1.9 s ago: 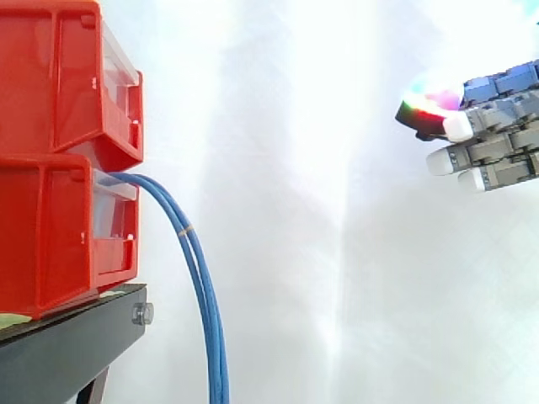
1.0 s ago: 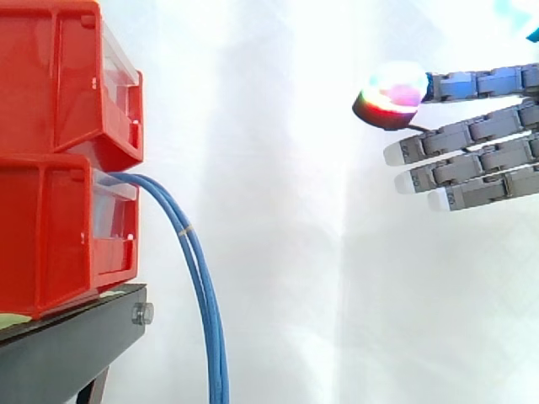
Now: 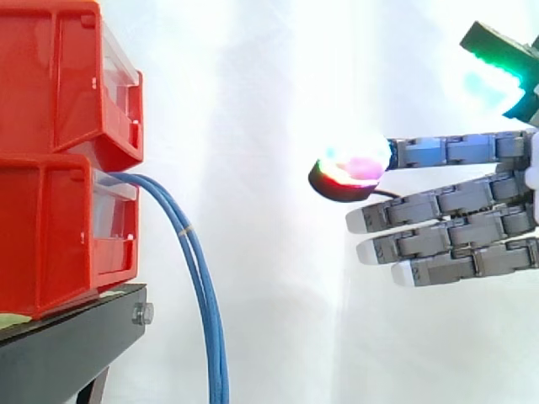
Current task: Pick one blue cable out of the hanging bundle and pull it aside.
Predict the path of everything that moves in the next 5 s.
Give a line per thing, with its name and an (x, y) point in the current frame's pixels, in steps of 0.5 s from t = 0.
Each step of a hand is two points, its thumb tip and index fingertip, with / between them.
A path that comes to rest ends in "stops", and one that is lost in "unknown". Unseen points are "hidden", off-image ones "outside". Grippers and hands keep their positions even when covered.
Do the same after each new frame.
single blue cable: (195, 252) (195, 252) (195, 252) (195, 252) (195, 252) (195, 252) (196, 253) (206, 253) (215, 251) (222, 250) (229, 248)
tied blue cable bundle: (193, 255) (193, 255) (193, 255) (193, 255) (193, 255) (193, 255) (191, 255) (203, 254) (212, 252) (221, 251) (229, 249)
five-fingered robot hand: (468, 86)/(344, 160) (443, 136)/(329, 202) (431, 163)/(327, 228) (397, 205)/(295, 267) (364, 246)/(264, 305) (320, 281)/(214, 336) (288, 265)/(181, 331) (273, 250)/(180, 320) (258, 218)/(179, 291) (251, 217)/(186, 282) (243, 211)/(195, 278)

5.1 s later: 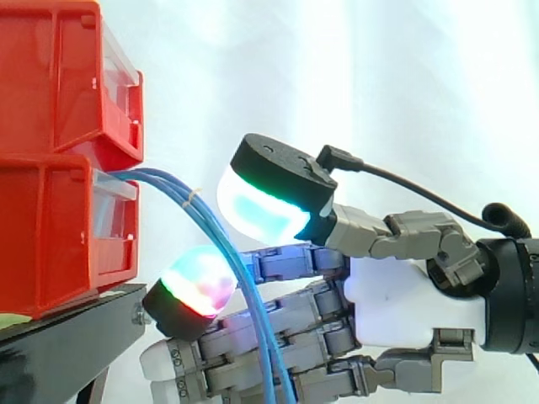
single blue cable: (231, 247) (246, 237) (263, 229) (274, 219) (284, 212) (294, 220) (289, 224) (286, 231) (282, 237) (268, 243) (260, 248)
tied blue cable bundle: (231, 248) (251, 237) (263, 229) (275, 219) (286, 212) (188, 253) (190, 253) stops
five-fingered robot hand: (242, 209)/(196, 277) (240, 183)/(216, 241) (248, 176)/(224, 223) (254, 155)/(233, 205) (264, 159)/(241, 189) (275, 175)/(247, 196) (271, 147)/(250, 206) (270, 182)/(250, 220) (270, 214)/(251, 238) (269, 217)/(254, 260) (268, 212)/(255, 274)

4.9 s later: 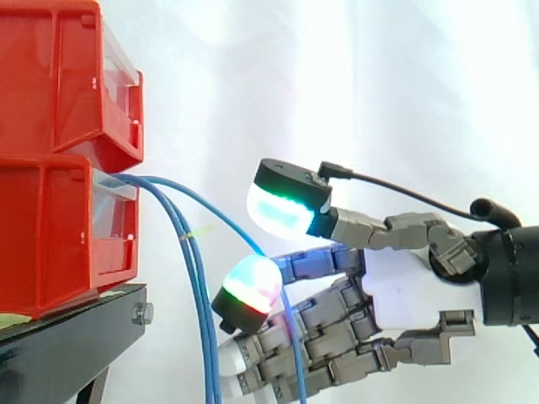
single blue cable: (258, 250) (267, 242) (276, 235) (287, 223) (303, 193) (304, 176) (295, 168) (304, 173) (325, 187) (330, 182) (322, 167)
five-fingered robot hand: (269, 215)/(255, 279) (266, 203)/(255, 256) (264, 191)/(255, 233) (266, 179)/(259, 211) (288, 163)/(284, 193) (300, 156)/(296, 184) (306, 155)/(300, 180) (322, 162)/(315, 188) (346, 176)/(338, 203) (354, 172)/(345, 200) (350, 160)/(339, 190)

